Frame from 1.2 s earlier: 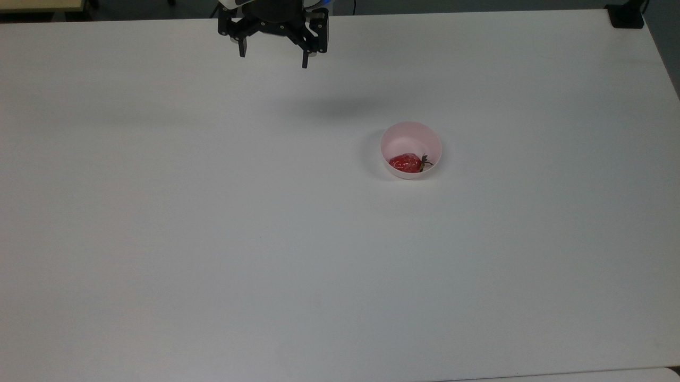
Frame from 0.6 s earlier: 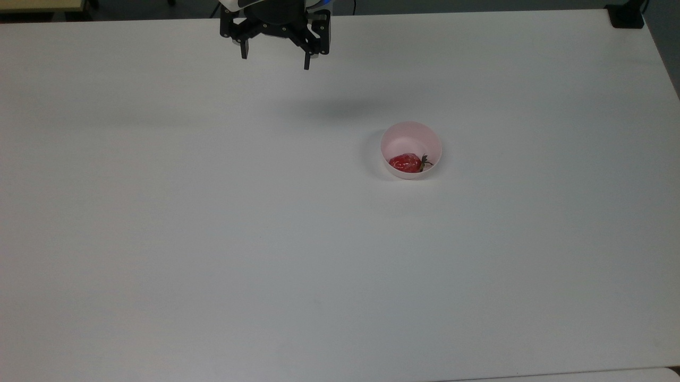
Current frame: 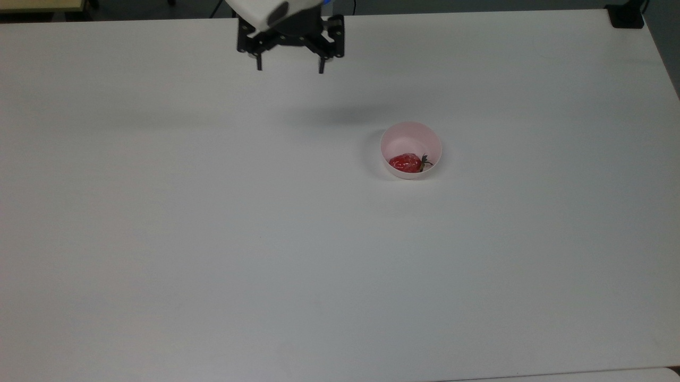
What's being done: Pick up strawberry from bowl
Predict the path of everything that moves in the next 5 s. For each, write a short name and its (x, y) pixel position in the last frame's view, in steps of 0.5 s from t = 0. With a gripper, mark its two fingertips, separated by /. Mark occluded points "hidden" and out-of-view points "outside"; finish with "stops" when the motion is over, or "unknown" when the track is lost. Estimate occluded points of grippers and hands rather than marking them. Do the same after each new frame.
gripper: (263, 65)/(318, 68) (327, 124)/(376, 120) (372, 156)/(411, 142) (391, 157)/(424, 136) (404, 159)/(432, 137) (400, 164)/(425, 143) (398, 170)/(422, 149) (400, 169)/(420, 153) (404, 168)/(420, 155) stops

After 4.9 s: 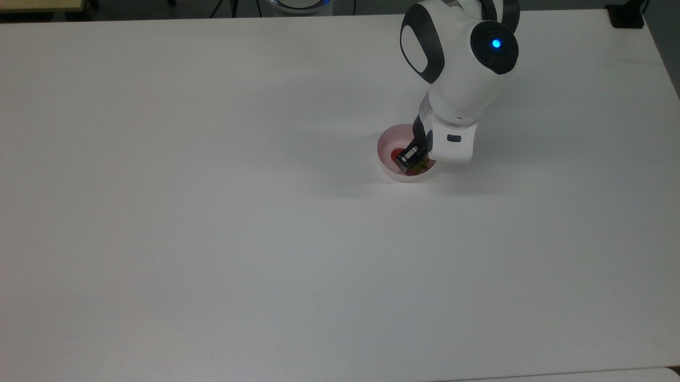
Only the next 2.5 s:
red strawberry: (410, 161) (415, 150) (386, 128) (311, 122) (284, 113) (284, 111)
gripper: (406, 167)/(419, 157) (412, 158)/(425, 147) (376, 130)/(393, 120) (289, 124)/(309, 117) (271, 111)/(295, 104) (258, 106)/(304, 99)

